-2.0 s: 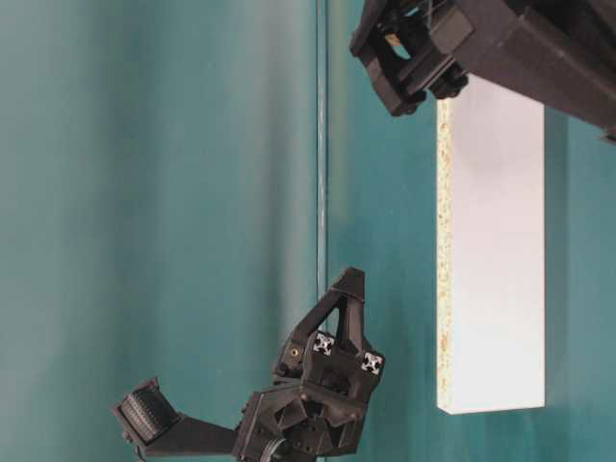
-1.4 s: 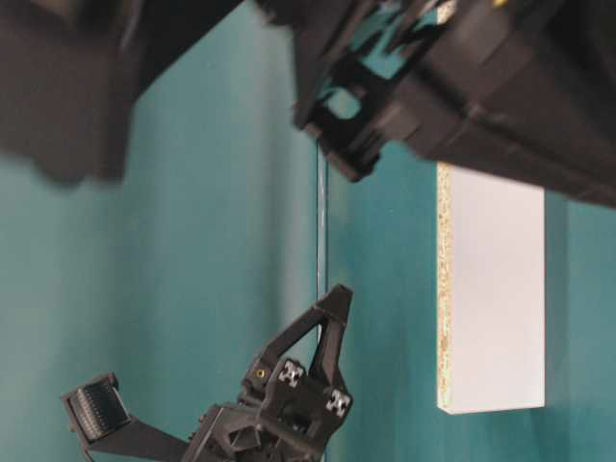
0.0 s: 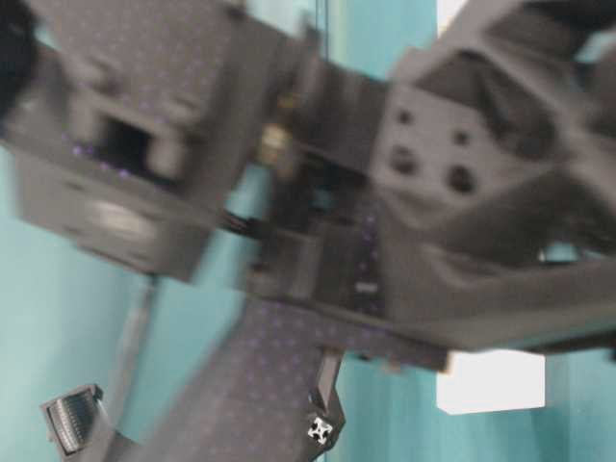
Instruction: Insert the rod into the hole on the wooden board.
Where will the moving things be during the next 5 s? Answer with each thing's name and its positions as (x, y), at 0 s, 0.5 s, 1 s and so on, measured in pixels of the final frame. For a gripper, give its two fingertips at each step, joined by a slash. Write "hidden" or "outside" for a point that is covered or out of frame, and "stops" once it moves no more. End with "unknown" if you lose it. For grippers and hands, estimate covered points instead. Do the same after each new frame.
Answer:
small wooden rod: hidden hidden hidden hidden hidden hidden (372, 225) (265, 142) (244, 114) (254, 119) (255, 119)
left gripper: (350, 308)/(346, 308) (352, 309)/(347, 309) (355, 309)/(349, 309) (359, 309)/(351, 309) (360, 315)/(350, 315) (367, 320)/(352, 321) (392, 327)/(369, 330) (398, 342)/(371, 341) (350, 366)/(322, 356) (472, 394)/(416, 372) (528, 350)/(457, 340)
right gripper: outside outside outside outside outside outside (362, 260)/(356, 244) (248, 166)/(253, 156) (227, 137)/(234, 127) (237, 141)/(244, 132) (237, 140)/(244, 131)

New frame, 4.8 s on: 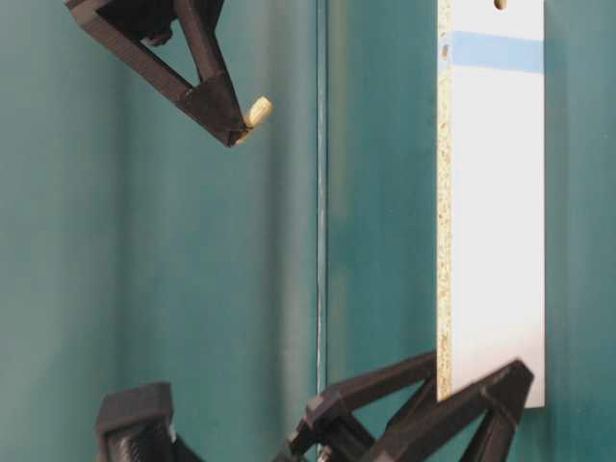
small wooden rod: (254, 119) (256, 118) (265, 112) (268, 111) (268, 112) (268, 112) (338, 105) (355, 78) (375, 45) (407, 51) (430, 63)
left gripper: (526, 366)/(456, 353) (530, 316)/(460, 312) (522, 315)/(459, 312) (527, 318)/(464, 315) (543, 321)/(480, 322) (552, 321)/(494, 328) (547, 320)/(491, 327) (544, 320)/(490, 327) stops
right gripper: (237, 141)/(244, 132) (239, 139)/(245, 130) (248, 133)/(255, 124) (252, 131)/(258, 123) (251, 132)/(258, 123) (251, 132)/(258, 123) (321, 126)/(328, 117) (336, 97)/(344, 89) (357, 64)/(364, 55) (389, 70)/(397, 61) (412, 85)/(420, 75)

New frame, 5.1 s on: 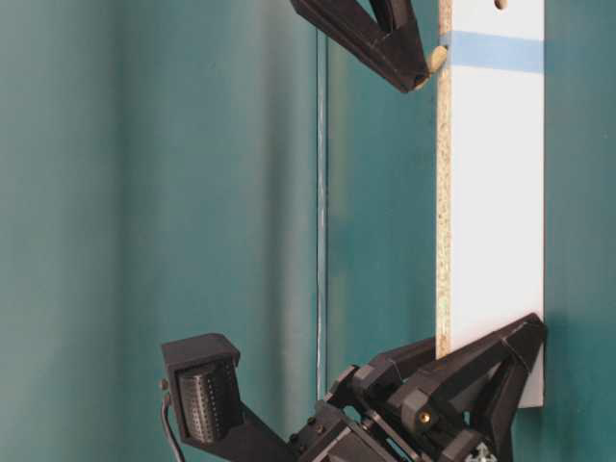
small wooden rod: (431, 66) (431, 62) (423, 53) (423, 47) (423, 44) (409, 46) (414, 50) (426, 54) (429, 55) (430, 53) (432, 50)
right gripper: (414, 89)/(422, 78) (414, 83)/(422, 73) (403, 62)/(412, 53) (403, 52)/(411, 43) (402, 49)/(411, 40) (388, 53)/(396, 44) (394, 60)/(402, 50) (406, 65)/(415, 54) (408, 65)/(416, 56) (409, 59)/(418, 50) (411, 55)/(420, 46)

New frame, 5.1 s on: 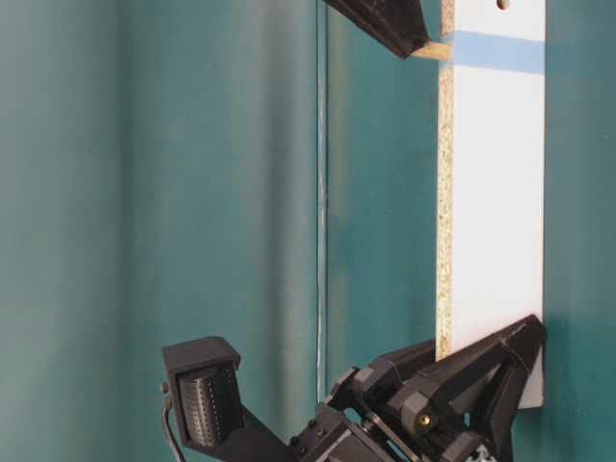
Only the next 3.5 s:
small wooden rod: (432, 50) (439, 52) (446, 53) (448, 54) (446, 56) (439, 60) (443, 56) (448, 53)
left gripper: (539, 320)/(487, 329) (538, 320)/(486, 329) (537, 320)/(485, 328) (537, 321)/(485, 329) (539, 326)/(482, 331) (536, 329)/(479, 331) (512, 343)/(465, 337) (489, 356)/(451, 343)
right gripper: (412, 55)/(421, 45) (422, 56)/(429, 47) (431, 57)/(437, 48) (436, 58)/(439, 51) (449, 48)/(433, 55) (469, 19)/(430, 44) (432, 24)/(393, 48) (394, 29)/(356, 51)

